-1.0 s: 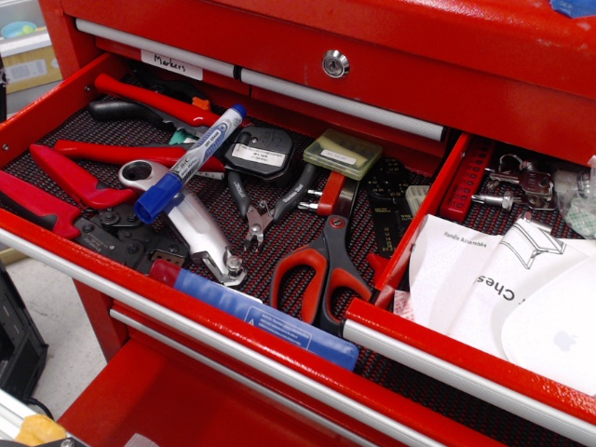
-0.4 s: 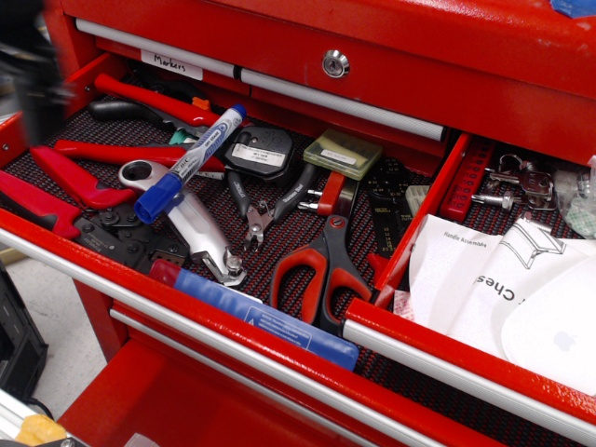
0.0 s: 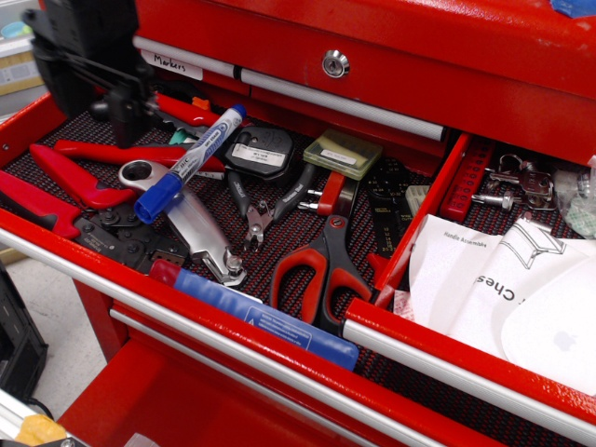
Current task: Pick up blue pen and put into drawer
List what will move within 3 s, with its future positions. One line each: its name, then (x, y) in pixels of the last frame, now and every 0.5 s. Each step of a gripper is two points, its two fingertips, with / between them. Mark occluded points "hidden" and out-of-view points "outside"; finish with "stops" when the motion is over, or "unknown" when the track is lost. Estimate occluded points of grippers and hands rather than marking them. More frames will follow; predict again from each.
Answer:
blue marker pen: (190, 164) (190, 164) (190, 164) (212, 161) (250, 156) (373, 194) (496, 231)
black robot gripper: (71, 116)/(128, 147) (120, 143)/(171, 171) (170, 170)/(213, 195) (200, 166)/(234, 181) (239, 156)/(274, 160) (322, 145)/(384, 149) (404, 133)/(495, 137)

